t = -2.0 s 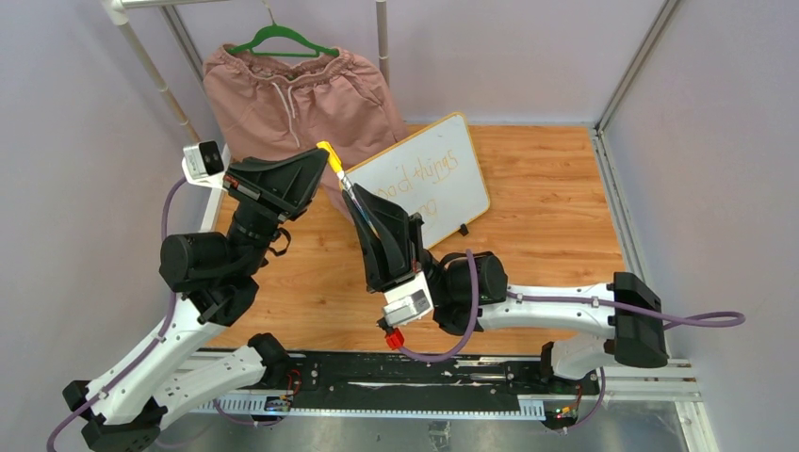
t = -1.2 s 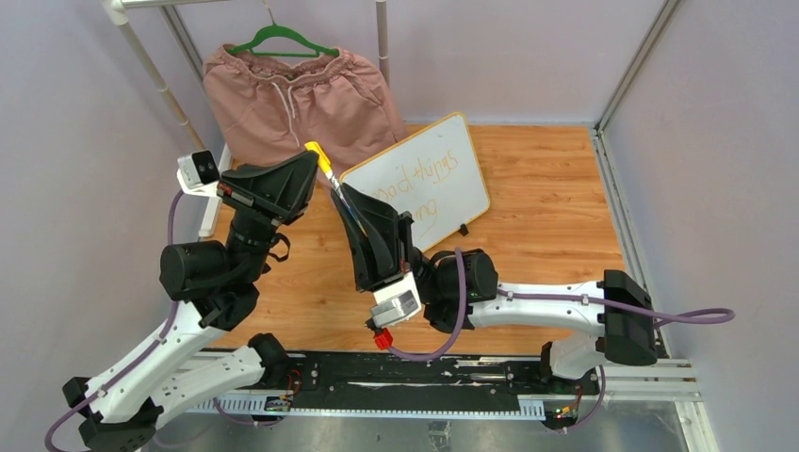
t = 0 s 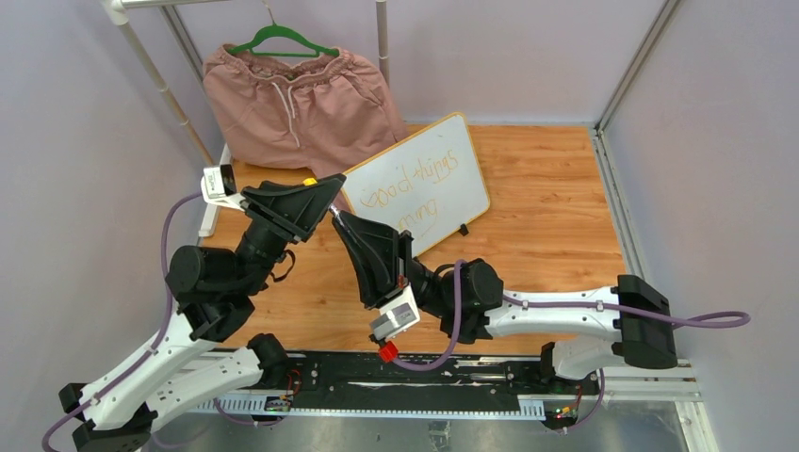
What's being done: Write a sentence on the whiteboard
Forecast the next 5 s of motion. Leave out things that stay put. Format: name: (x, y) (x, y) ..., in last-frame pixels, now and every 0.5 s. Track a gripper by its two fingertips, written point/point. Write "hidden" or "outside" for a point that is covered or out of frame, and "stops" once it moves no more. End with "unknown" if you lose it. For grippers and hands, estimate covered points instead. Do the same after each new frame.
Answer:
marker with yellow cap: (341, 217) (345, 216) (337, 207) (330, 209) (364, 244) (372, 249) (381, 250) (399, 252) (419, 256) (441, 260) (462, 264)
robot's left gripper: (344, 174)/(340, 177) (350, 177)/(349, 177) (341, 170)/(341, 170) (336, 174)/(338, 176) (386, 223)/(388, 227) (390, 223)/(391, 227) (395, 223)/(396, 226) (388, 217)/(396, 234) (332, 203)/(364, 221) (311, 215)/(349, 232) (346, 225)/(374, 245)
robot's right gripper: (333, 219)/(336, 217) (339, 217)/(342, 214) (344, 256)/(372, 213) (408, 237)/(429, 189) (390, 273)/(395, 243) (376, 259)/(380, 241) (368, 251)/(370, 244) (373, 252)/(373, 252) (446, 253)/(446, 252) (494, 248)/(495, 248) (473, 258)/(473, 257)

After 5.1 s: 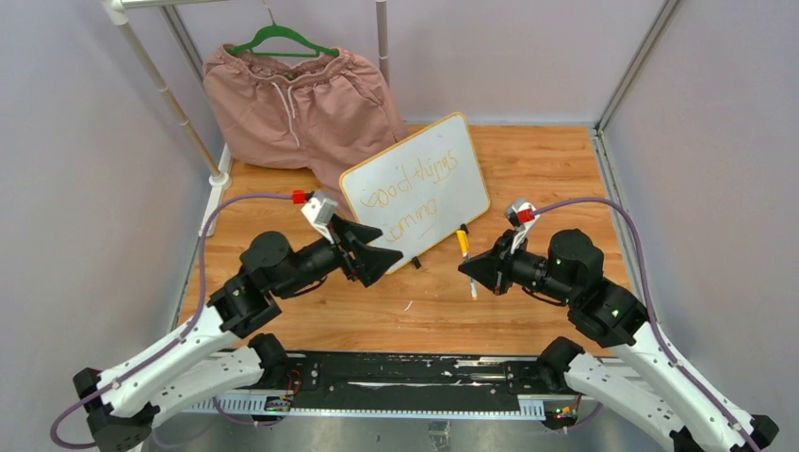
marker with yellow cap: (468, 265) (438, 273) (425, 272) (422, 272) (422, 271) (421, 270) (468, 240) (512, 219) (529, 210) (529, 213) (531, 217)
robot's left gripper: (382, 232)/(402, 251) (413, 238)/(424, 257) (419, 246)/(422, 255) (420, 251)/(422, 257) (419, 252)/(419, 253) (418, 252)/(419, 253) (368, 227)/(395, 246) (315, 222)/(353, 241) (288, 221)/(329, 234) (304, 223)/(343, 241) (306, 223)/(345, 242)
robot's right gripper: (461, 264)/(462, 263) (426, 276)/(426, 276) (416, 273)/(416, 272) (415, 271)/(415, 271) (418, 272)/(422, 264) (416, 268)/(418, 266) (461, 240)/(461, 240) (527, 223)/(527, 223) (529, 208)/(530, 208) (529, 215)/(529, 215) (532, 220)/(532, 220)

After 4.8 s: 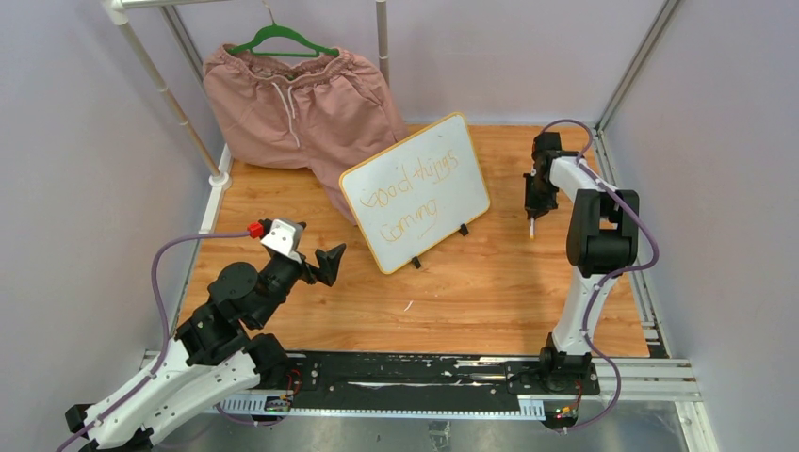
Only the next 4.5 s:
robot's left gripper: (306, 223)/(345, 242) (306, 223)/(345, 242) (307, 223)/(346, 242) (308, 224)/(346, 243) (308, 224)/(346, 243) (310, 224)/(347, 244) (308, 223)/(347, 239) (294, 226)/(335, 222) (291, 215)/(334, 210) (266, 177)/(312, 168)
robot's right gripper: (532, 218)/(533, 218) (532, 220)/(533, 221) (530, 220)/(533, 221) (528, 220)/(536, 221) (528, 220)/(537, 221) (529, 220)/(539, 221) (499, 186)/(513, 185) (531, 209)/(564, 217) (541, 210)/(581, 207) (538, 159)/(583, 163)

